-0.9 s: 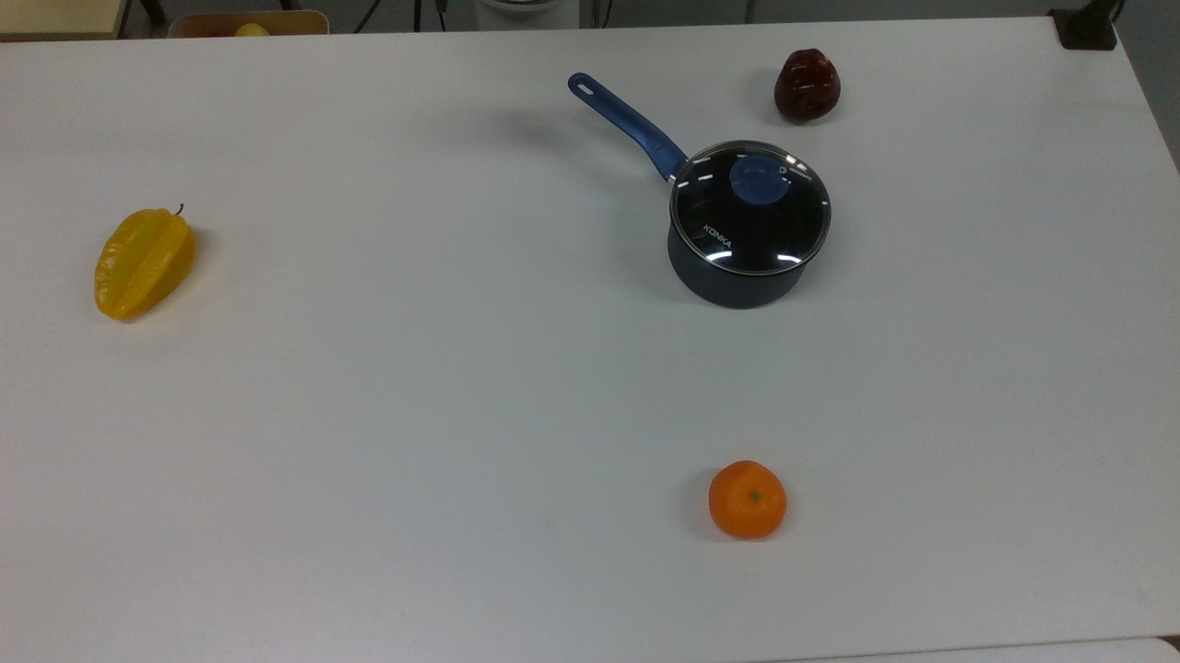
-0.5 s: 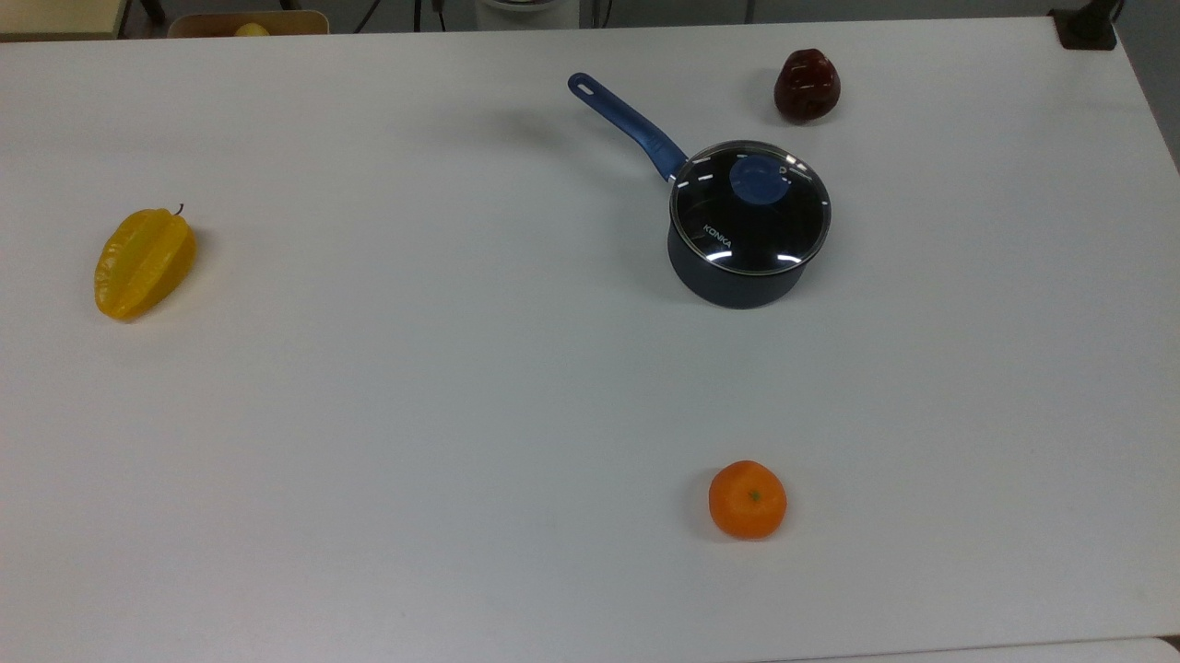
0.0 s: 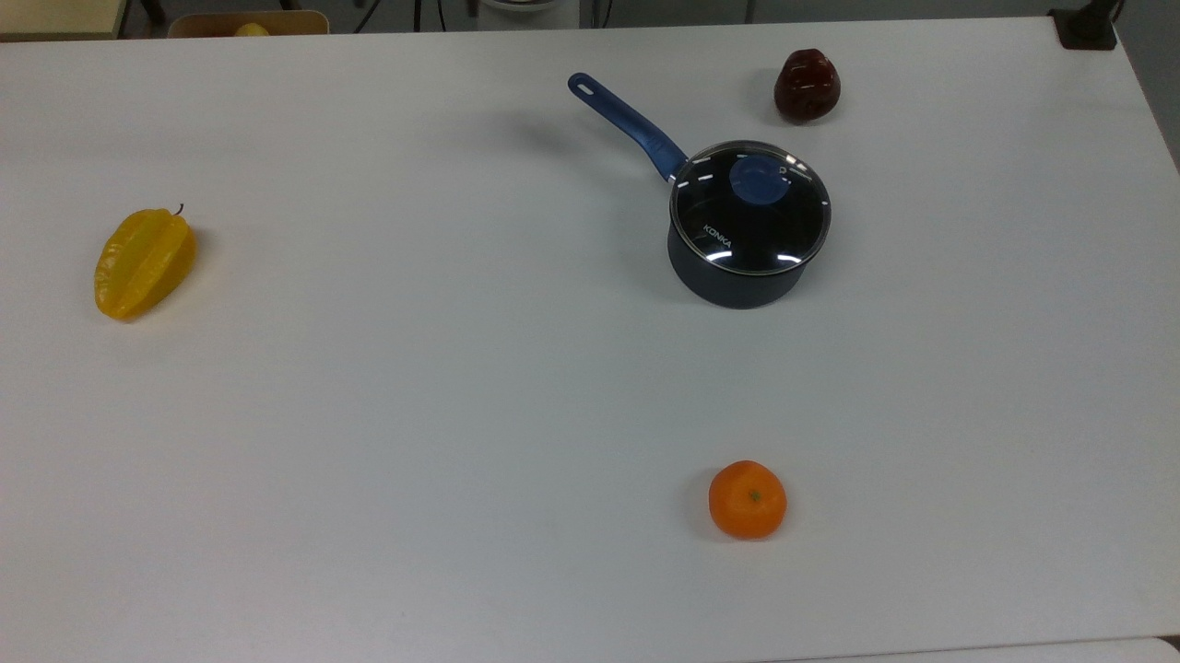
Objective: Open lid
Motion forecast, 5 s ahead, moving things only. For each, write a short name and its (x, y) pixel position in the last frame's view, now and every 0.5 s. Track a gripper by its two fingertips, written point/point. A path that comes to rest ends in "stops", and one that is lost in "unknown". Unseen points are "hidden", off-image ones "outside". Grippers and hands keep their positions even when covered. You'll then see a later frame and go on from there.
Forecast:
glass lid with blue knob: (750, 208) (750, 208) (750, 208) (750, 208) (750, 208) (750, 205) (740, 192) (593, 212) (459, 224) (425, 246) (431, 264)
gripper: (364, 4)/(467, 12) (552, 49)/(651, 34) (681, 131)/(764, 104) (725, 184)/(798, 154) (729, 195)/(791, 170) (737, 194)/(785, 176) (738, 165)/(791, 150) (567, 194)/(627, 190) (398, 196)/(456, 201) (398, 228)/(450, 234) (404, 248)/(454, 254)

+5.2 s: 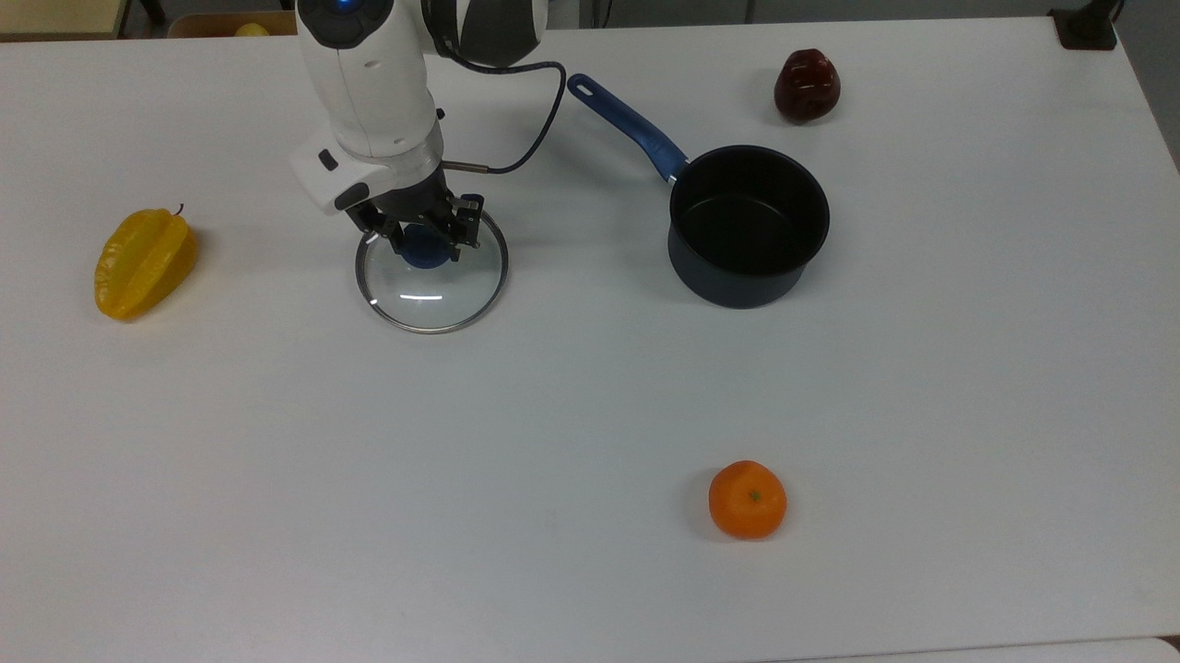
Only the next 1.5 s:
gripper: (404, 248)/(454, 254) (408, 244)/(459, 250) (392, 234)/(470, 243) (392, 119)/(484, 127)

